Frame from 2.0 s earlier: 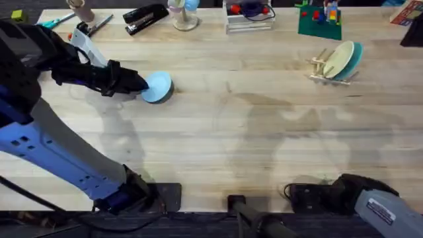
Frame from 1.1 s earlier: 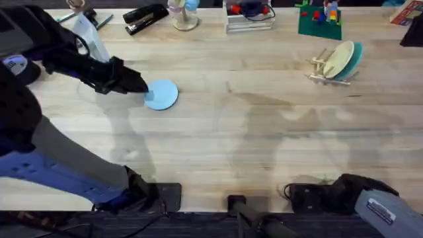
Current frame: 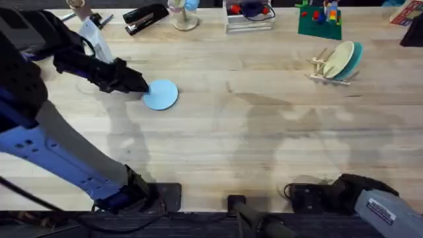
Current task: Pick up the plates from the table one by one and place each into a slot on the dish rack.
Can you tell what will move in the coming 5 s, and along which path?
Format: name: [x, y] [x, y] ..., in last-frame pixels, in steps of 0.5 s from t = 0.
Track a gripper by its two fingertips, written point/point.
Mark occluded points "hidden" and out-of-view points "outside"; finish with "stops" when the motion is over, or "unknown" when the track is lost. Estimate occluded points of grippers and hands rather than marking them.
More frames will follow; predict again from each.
robot's right gripper: [413, 41]/outside [412, 41]/outside [359, 28]/[399, 42] [261, 21]/[292, 30] [193, 54]/[222, 60] [171, 62]/[199, 73] [157, 77]/[184, 89] [153, 82]/[180, 95] [164, 88]/[170, 92] [167, 91]/[167, 91] [164, 93]/[164, 93]

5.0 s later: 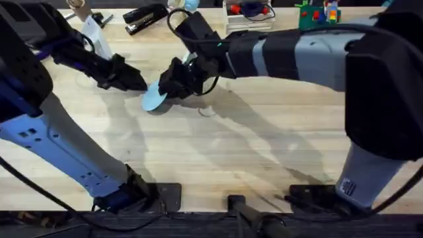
light blue plate: [156, 95] [180, 93] [231, 58] [294, 56] [358, 54] [421, 53] [422, 53] [422, 54] [422, 54] [414, 49] [397, 44]
robot's left gripper: [145, 87]/[145, 87] [123, 56]/[123, 56] [112, 47]/[112, 47] [133, 38]/[133, 38] [124, 30]/[124, 30] [100, 25]/[145, 35] stops
robot's right gripper: [164, 93]/[164, 93] [187, 91]/[187, 91] [240, 56]/[240, 56] [337, 40]/[337, 40] outside outside outside outside outside outside [418, 43]/[418, 43]

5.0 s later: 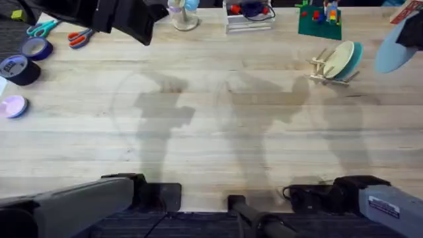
light blue plate: [397, 44] [386, 43] [375, 42] [363, 43] [352, 47] [343, 50] [336, 54] [332, 57] stops
robot's right gripper: [418, 43]/[418, 43] [417, 32]/[417, 32] [396, 33]/[396, 33] [376, 38]/[376, 38] [364, 40]/[364, 40] [355, 45]/[355, 45] [345, 49]/[345, 49] [341, 52]/[341, 52] [340, 51]/[343, 51] [339, 52]/[344, 52] [362, 34]/[382, 35]

